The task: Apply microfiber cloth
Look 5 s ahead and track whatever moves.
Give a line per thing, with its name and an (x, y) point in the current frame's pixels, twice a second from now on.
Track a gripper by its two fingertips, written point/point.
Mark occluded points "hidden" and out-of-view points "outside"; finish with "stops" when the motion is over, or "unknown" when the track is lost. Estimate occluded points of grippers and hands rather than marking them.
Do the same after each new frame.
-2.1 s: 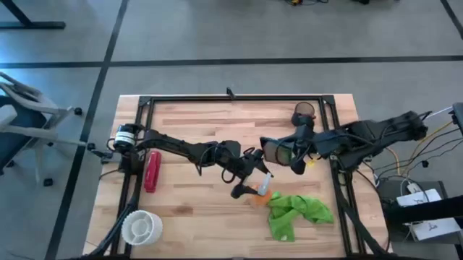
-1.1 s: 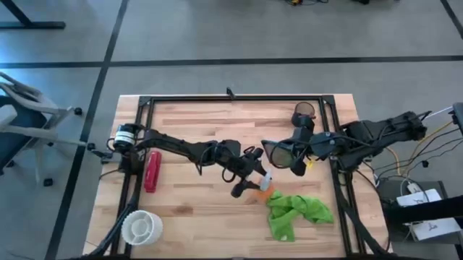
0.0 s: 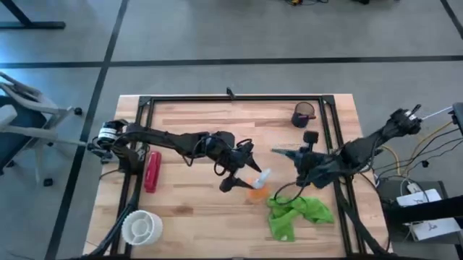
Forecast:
orange spray bottle: (258, 188) (258, 188) (254, 188) (243, 196) (238, 201) (238, 201) (237, 202) (237, 203) (238, 203) (241, 202) (243, 201)
teal tablet: (292, 155) (292, 172) (287, 179) (272, 175) (264, 167) (260, 156) (262, 161) (264, 179) (268, 189) (275, 192) (275, 180)
left gripper: (262, 173)/(255, 189) (252, 175)/(245, 191) (244, 180)/(238, 195) (234, 193)/(227, 207) (228, 195)/(223, 211) (227, 187)/(223, 205) (228, 188)/(225, 208) (223, 197)/(223, 217) (221, 198)/(224, 216) (223, 188)/(230, 205) (226, 189)/(227, 208)
right gripper: (293, 155)/(292, 160) (289, 175)/(291, 178) (280, 184)/(284, 186) (266, 182)/(269, 185) (257, 179)/(261, 181) (254, 176)/(257, 178) (255, 181)/(258, 182) (256, 195)/(259, 197) (260, 202)/(263, 205) (267, 203)/(271, 205) (268, 197)/(272, 199)

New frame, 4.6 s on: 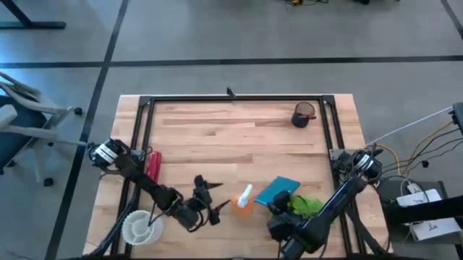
teal tablet: (277, 191) (275, 178) (269, 166) (272, 162) (274, 162) (275, 162) (275, 162) (275, 162) (275, 162) (272, 161) (269, 161)
left gripper: (224, 183)/(231, 200) (227, 191)/(226, 210) (231, 189)/(226, 208) (237, 179)/(231, 199) (243, 180)/(236, 200) (249, 184)/(242, 204) (252, 185)/(244, 206) (252, 184)/(244, 206) (253, 183)/(245, 206) (255, 185)/(247, 209) (256, 187)/(249, 211)
right gripper: (268, 202)/(272, 204) (268, 196)/(272, 197) (266, 188)/(269, 190) (269, 185)/(273, 187) (271, 185)/(275, 187) (272, 185)/(275, 187) (272, 185)/(276, 187) (272, 185)/(276, 187) (272, 185)/(275, 186) (270, 184)/(273, 186) (268, 184)/(272, 185)

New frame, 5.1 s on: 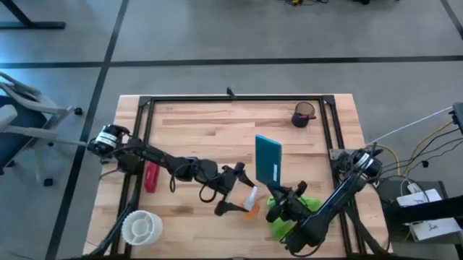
teal tablet: (268, 161) (269, 161) (271, 160) (274, 161) (276, 163) (276, 164) (276, 164) (276, 165) (274, 167) (277, 171) (280, 177)
left gripper: (256, 188)/(250, 212) (256, 192)/(248, 209) (255, 196)/(247, 206) (256, 193)/(248, 208) (253, 199)/(247, 215) (252, 203)/(245, 218) (256, 201)/(247, 219) (261, 198)/(252, 221) (264, 196)/(256, 221) (265, 195)/(256, 220) (264, 193)/(256, 217)
right gripper: (268, 183)/(271, 185) (268, 183)/(272, 185) (268, 183)/(272, 185) (270, 186)/(274, 187) (272, 187)/(275, 189) (272, 188)/(276, 189) (272, 188)/(276, 190) (273, 189)/(276, 190) (272, 191)/(276, 192) (276, 196)/(280, 197) (281, 201)/(284, 202)

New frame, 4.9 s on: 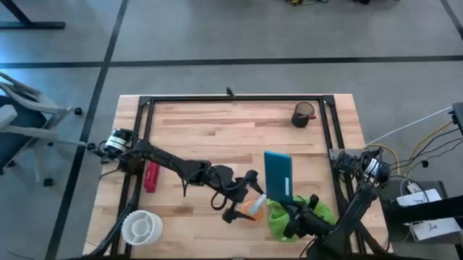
orange spray bottle: (252, 209) (252, 196) (252, 183) (251, 170) (242, 156) (234, 144) (232, 142) (230, 140) stops
teal tablet: (279, 177) (283, 177) (288, 177) (293, 177) (289, 172) (286, 170) (286, 182) (286, 194) (286, 203) stops
left gripper: (265, 195)/(256, 220) (261, 184)/(256, 205) (258, 173)/(256, 189) (255, 162)/(256, 174) (245, 147)/(246, 158) (237, 133)/(238, 145) (234, 129)/(235, 141) (231, 124)/(233, 137) (229, 125)/(230, 141) (234, 154)/(229, 179) (254, 201)/(248, 225)
right gripper: (280, 201)/(284, 202) (283, 200)/(287, 202) (287, 200)/(290, 201) (290, 199)/(294, 201) (284, 187)/(287, 188) (279, 178)/(283, 180) (284, 185)/(285, 188) (288, 192)/(287, 196) (291, 198)/(289, 203) (291, 201)/(289, 206) (294, 203)/(292, 208)

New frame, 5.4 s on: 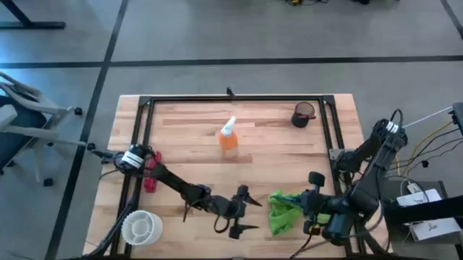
green microfiber cloth: (296, 212) (297, 212) (297, 212) (297, 213) (296, 214) (296, 214) (293, 214) (291, 214) (283, 212) (273, 208) (273, 208)
teal tablet: (290, 201) (301, 203) (307, 205) (305, 207) (298, 208) (291, 209) (288, 207) (286, 205) (280, 202) (273, 198) (269, 199)
left gripper: (263, 207)/(260, 227) (257, 200)/(255, 221) (248, 197)/(246, 218) (246, 198)/(244, 219) (249, 199)/(247, 220) (252, 200)/(250, 220) (257, 197)/(256, 214) (263, 194)/(261, 208) (262, 191)/(260, 200) (253, 184)/(252, 193) (252, 181)/(250, 193)
right gripper: (294, 199)/(293, 204) (301, 199)/(300, 204) (301, 202)/(302, 207) (299, 203)/(301, 208) (298, 203)/(299, 208) (296, 202)/(297, 207) (296, 201)/(297, 206) (296, 199)/(297, 204) (293, 199)/(294, 204) (289, 199)/(288, 204) (285, 201)/(284, 206)

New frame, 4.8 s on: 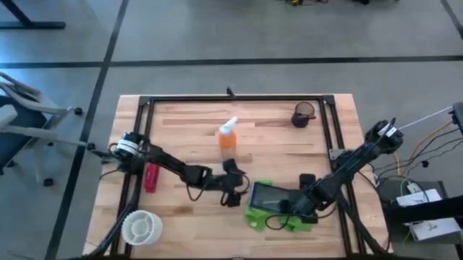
teal tablet: (272, 198) (266, 200) (264, 200) (267, 200) (268, 198) (266, 190) (267, 181) (279, 178) (271, 204) (272, 201) (273, 199)
left gripper: (250, 178)/(248, 193) (252, 183)/(249, 194) (250, 184)/(248, 195) (250, 185)/(248, 196) (250, 185)/(248, 196) (248, 182)/(247, 195) (247, 190)/(247, 210) (246, 186)/(247, 205) (242, 191)/(242, 211) (241, 193)/(241, 213) (241, 194)/(241, 214)
right gripper: (288, 199)/(287, 204) (282, 203)/(281, 208) (282, 205)/(280, 210) (284, 208)/(282, 212) (285, 207)/(283, 211) (284, 201)/(282, 206) (290, 184)/(288, 189) (300, 186)/(299, 190) (292, 210)/(292, 214) (291, 207)/(291, 210) (291, 204)/(291, 207)

